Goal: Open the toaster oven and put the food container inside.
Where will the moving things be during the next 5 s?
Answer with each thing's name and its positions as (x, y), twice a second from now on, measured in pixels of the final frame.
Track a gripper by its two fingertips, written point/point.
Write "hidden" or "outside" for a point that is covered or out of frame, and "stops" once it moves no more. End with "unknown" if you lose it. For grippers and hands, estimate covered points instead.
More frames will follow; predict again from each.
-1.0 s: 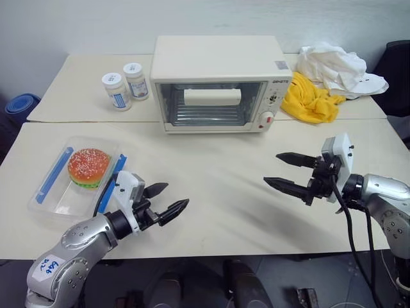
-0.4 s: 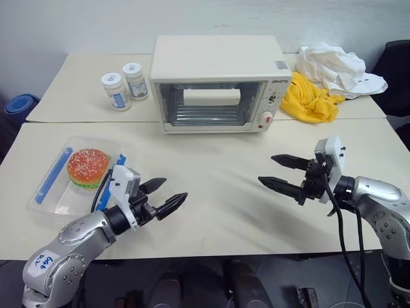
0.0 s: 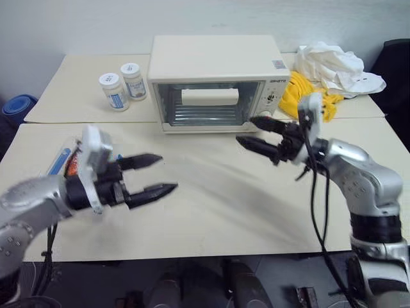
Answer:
glass toaster oven door with white handle: (209, 104) (209, 104) (206, 114) (205, 129) (213, 137) (209, 154) stops
left gripper: (162, 157)/(178, 185) (150, 122)/(165, 153) (145, 98)/(164, 126) (165, 94)/(169, 98) (172, 125)/(174, 128) (176, 160)/(179, 163) (124, 151)/(138, 167) (20, 235)/(52, 235) (56, 208)/(61, 205) (61, 208)/(66, 205) (56, 199)/(58, 196)
right gripper: (249, 119)/(236, 137) (238, 100)/(222, 112) (233, 121)/(217, 137) (231, 135)/(214, 156) (256, 162)/(244, 186) (272, 148)/(263, 176) (245, 146)/(246, 177) (217, 144)/(229, 175) (218, 153)/(229, 184) (224, 147)/(232, 177) (229, 148)/(236, 180)

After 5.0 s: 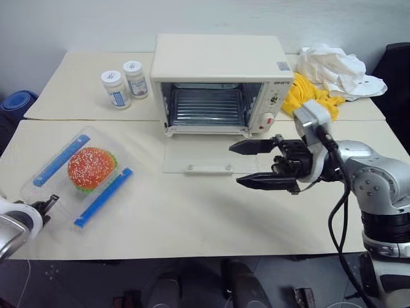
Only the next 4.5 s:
glass toaster oven door with white handle: (209, 154) (209, 154) (209, 154) (209, 154) (209, 154) (209, 154) (209, 154) (209, 153) (207, 140) (207, 103)
clear food container with blue clips: (79, 179) (146, 132) (202, 136) (204, 142) (203, 141) (203, 127) (205, 107) (205, 103) stops
toy sesame hamburger: (92, 169) (157, 130) (210, 135) (213, 143) (213, 142) (214, 129) (216, 104) (217, 99) stops
left gripper: (56, 199)/(58, 196) (109, 139)/(111, 137) (167, 140)/(169, 137) (176, 146)/(178, 145) (180, 160)/(183, 161) (184, 155)/(187, 157) (176, 133)/(179, 135) (143, 141)/(148, 159) (138, 129)/(145, 159) (122, 119)/(131, 148)
right gripper: (229, 148)/(236, 180) (247, 142)/(249, 173) (274, 147)/(266, 172) (259, 157)/(252, 174) (238, 167)/(234, 174) (226, 155)/(223, 157) (244, 137)/(241, 139) (250, 176)/(247, 178) (256, 153)/(251, 158) (308, 114)/(297, 131)

